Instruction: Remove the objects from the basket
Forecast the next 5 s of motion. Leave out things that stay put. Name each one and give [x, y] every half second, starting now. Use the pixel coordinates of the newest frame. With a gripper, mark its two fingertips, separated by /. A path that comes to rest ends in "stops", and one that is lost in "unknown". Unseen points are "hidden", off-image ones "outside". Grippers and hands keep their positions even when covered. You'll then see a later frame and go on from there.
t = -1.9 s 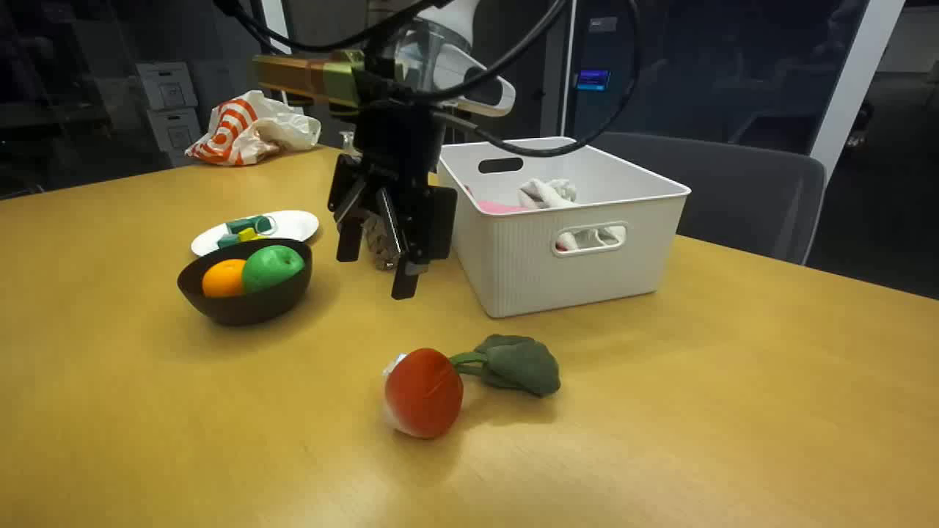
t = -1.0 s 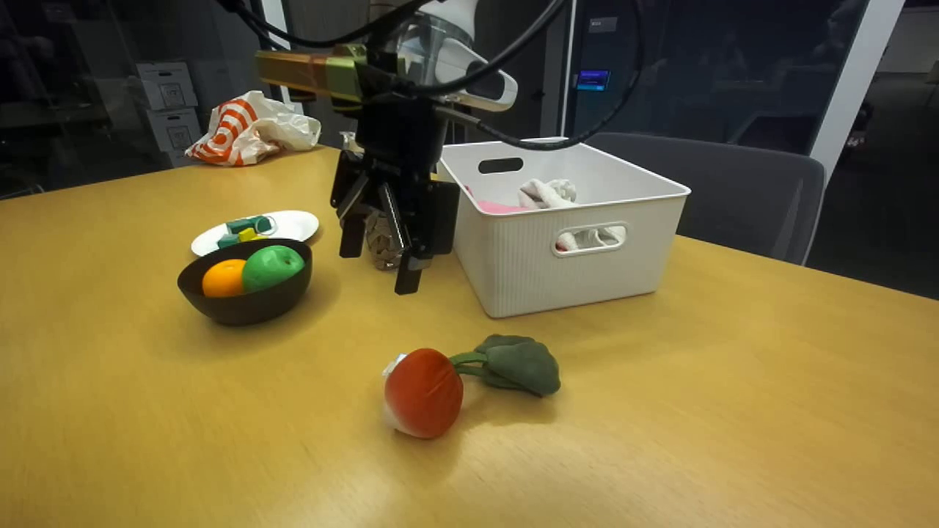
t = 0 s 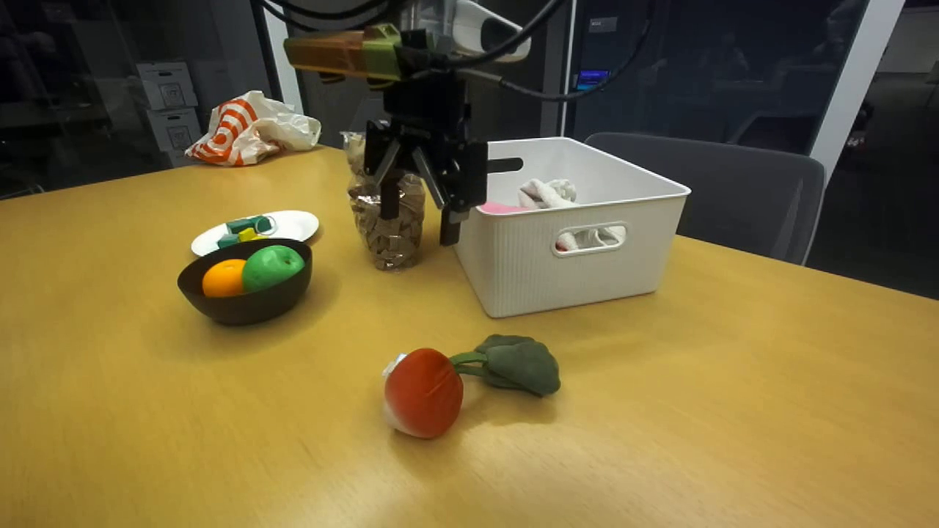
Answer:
pink top: [502, 221] [502, 221] [502, 221] [496, 221] [494, 221] [494, 224] [494, 223] [500, 212] [490, 180] [523, 124] [556, 67]
peach printed T-shirt: [546, 246] [546, 246] [546, 246] [539, 247] [537, 248] [537, 248] [537, 248] [534, 243] [528, 230] [529, 197] [530, 164]
white cloth: [566, 216] [566, 216] [566, 216] [563, 218] [562, 219] [562, 219] [562, 219] [565, 216] [562, 217] [571, 224] [581, 230]
gripper: [449, 244]/[393, 222] [492, 179]/[442, 162] [509, 215]/[464, 198] [515, 235]/[471, 219] [517, 245]/[473, 229] [509, 250]/[482, 240] [502, 242]/[493, 239] [506, 218]/[498, 215] [495, 170]/[485, 167] [511, 113]/[499, 110] [542, 23]/[528, 20]

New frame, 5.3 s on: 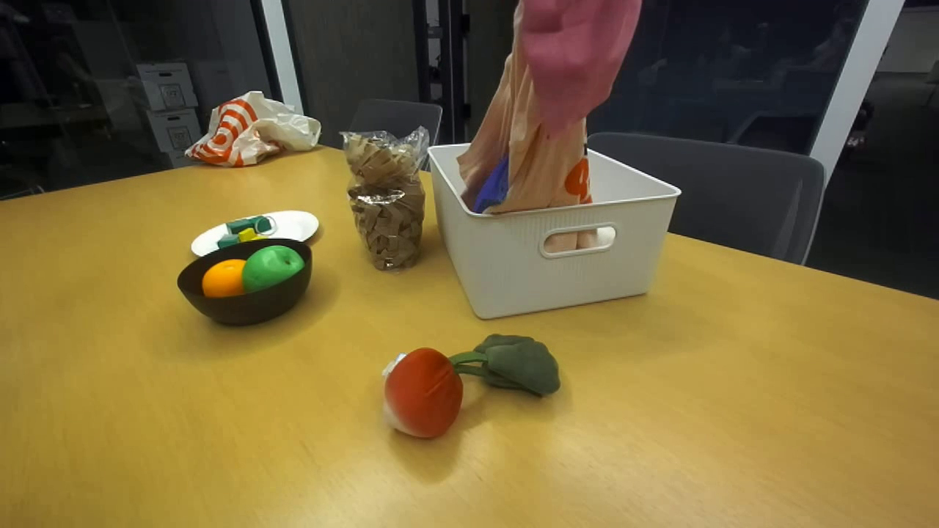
pink top: [578, 29] [681, 7] hidden [617, 136] [515, 296] [449, 412] [452, 436] stops
peach printed T-shirt: [531, 142] [557, 109] [792, 308] [666, 406] [638, 442] [620, 468] stops
blue sponge: [493, 186] [548, 155] hidden hidden hidden hidden hidden hidden hidden hidden hidden
white cloth: [587, 235] [562, 231] [552, 229] hidden hidden [552, 229] stops
gripper: outside outside outside outside [539, 284]/[528, 270] [471, 334]/[453, 317] [501, 342]/[442, 302] [497, 360]/[430, 314] [491, 383]/[429, 332] [503, 392]/[456, 361] [491, 357]/[484, 353]

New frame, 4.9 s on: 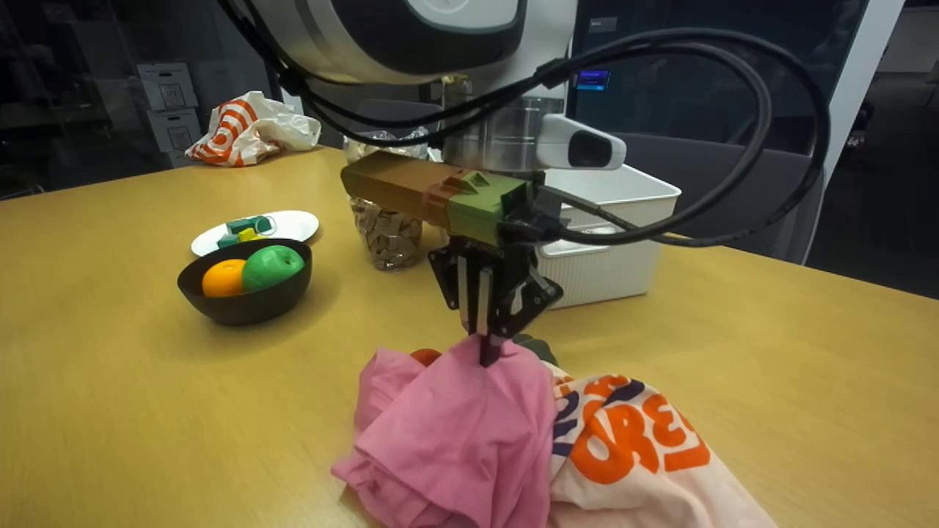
pink top: [452, 440] [450, 421] [389, 387] [289, 332] [245, 268] [210, 228] [227, 254] [287, 320] [328, 336] [366, 333] [403, 326]
peach printed T-shirt: [624, 474] [610, 469] [590, 465] [571, 461] [563, 459] stops
gripper: [490, 364]/[479, 358] [500, 312]/[492, 309] [420, 240]/[413, 238] [277, 149]/[273, 146] [234, 137]/[230, 134] [159, 68]/[155, 64] [239, 158]/[237, 155] [335, 259]/[333, 257] [412, 290]/[409, 289] [527, 318]/[509, 316] [576, 308]/[520, 302]

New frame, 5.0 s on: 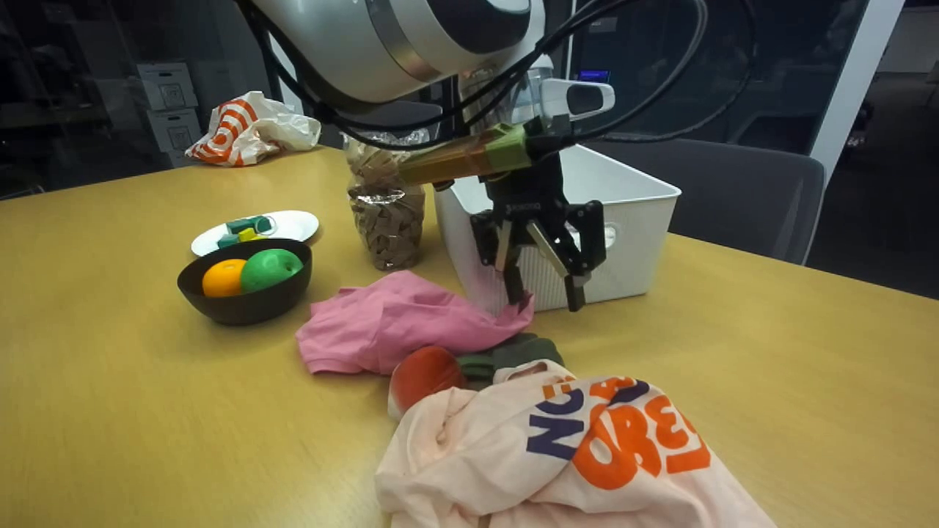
pink top: [403, 326] [403, 326] [403, 326] [403, 327] [396, 330] [380, 329] [371, 333] stops
gripper: [576, 308]/[520, 302] [500, 272]/[444, 249] [435, 302]/[379, 273] [421, 337]/[364, 314] [401, 342]/[341, 322] [382, 328]/[319, 312] [341, 333]/[273, 312] [350, 332]/[280, 326] [365, 319]/[297, 318] [416, 304]/[346, 304] [489, 319]/[409, 320]

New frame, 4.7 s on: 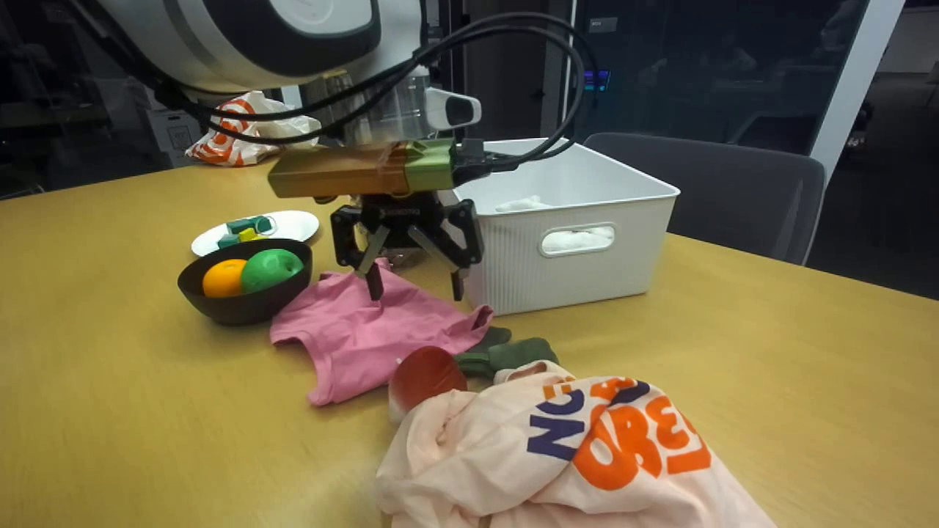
plush radish with green leaves: [469, 378] [469, 378] [465, 380] [465, 380] [493, 317] [520, 253] [541, 211] [546, 225] [551, 239] stops
gripper: [458, 297]/[382, 298] [495, 345]/[413, 343] [492, 381]/[407, 374] [472, 401]/[411, 394] [458, 378]/[438, 375] [489, 292]/[473, 290] [531, 181]/[517, 185] [533, 121]/[520, 127] [554, 127]/[507, 145] [566, 143]/[499, 164] [581, 249]/[504, 255]

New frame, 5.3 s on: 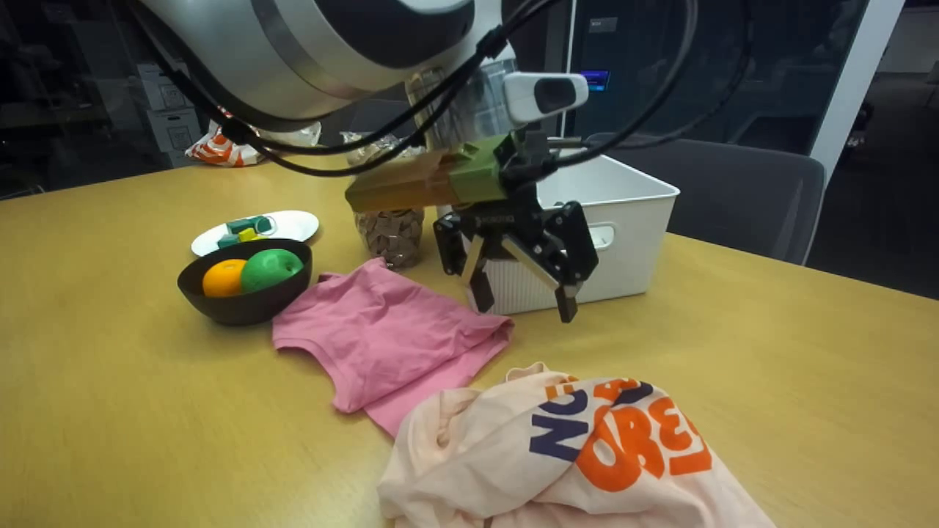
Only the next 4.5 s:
peach printed T-shirt: [563, 459] [563, 460] [560, 465] [570, 480] [553, 510] [539, 511] [592, 480] [623, 449] [634, 439] [634, 439]
gripper: [568, 315]/[491, 309] [558, 408]/[485, 379] [533, 426]/[490, 401] [548, 438]/[543, 434] outside outside [600, 437]/[597, 432] [621, 358]/[619, 352] [659, 333]/[635, 295] [636, 324]/[593, 271]

